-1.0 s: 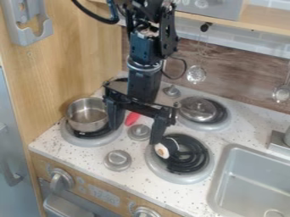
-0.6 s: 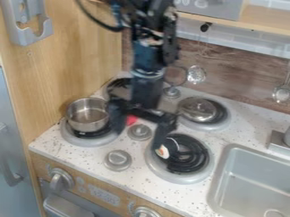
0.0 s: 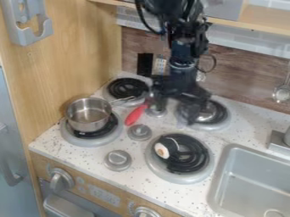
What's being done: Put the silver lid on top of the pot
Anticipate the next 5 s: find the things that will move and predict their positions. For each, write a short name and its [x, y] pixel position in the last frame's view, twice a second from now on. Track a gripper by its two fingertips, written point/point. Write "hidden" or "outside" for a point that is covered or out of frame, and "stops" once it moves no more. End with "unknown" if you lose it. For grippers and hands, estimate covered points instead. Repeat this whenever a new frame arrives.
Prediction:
silver lid: [198, 109] [198, 109] [198, 109] [198, 109] [198, 109] [198, 109] [196, 110] [182, 111] [147, 104] [111, 98] [100, 99]
black robot gripper: [158, 111]/[190, 125] [173, 111]/[200, 119] [185, 102]/[210, 109] [185, 108]/[208, 114] [187, 107]/[210, 111] [192, 106]/[203, 108] [192, 106]/[201, 108] [179, 109]/[187, 111] [143, 102]/[151, 104] [106, 96]/[115, 97] [95, 97]/[105, 98]

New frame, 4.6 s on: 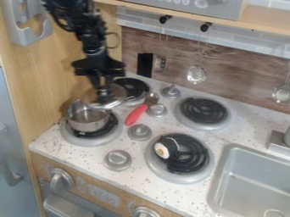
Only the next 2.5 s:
silver lid: [104, 96] [100, 100] [95, 103] [91, 105] stops
black robot gripper: [99, 94]/[108, 95] [94, 98]/[104, 99] [90, 102]/[99, 103] [86, 103]/[96, 104] [83, 94]/[101, 97] [79, 86]/[106, 89]

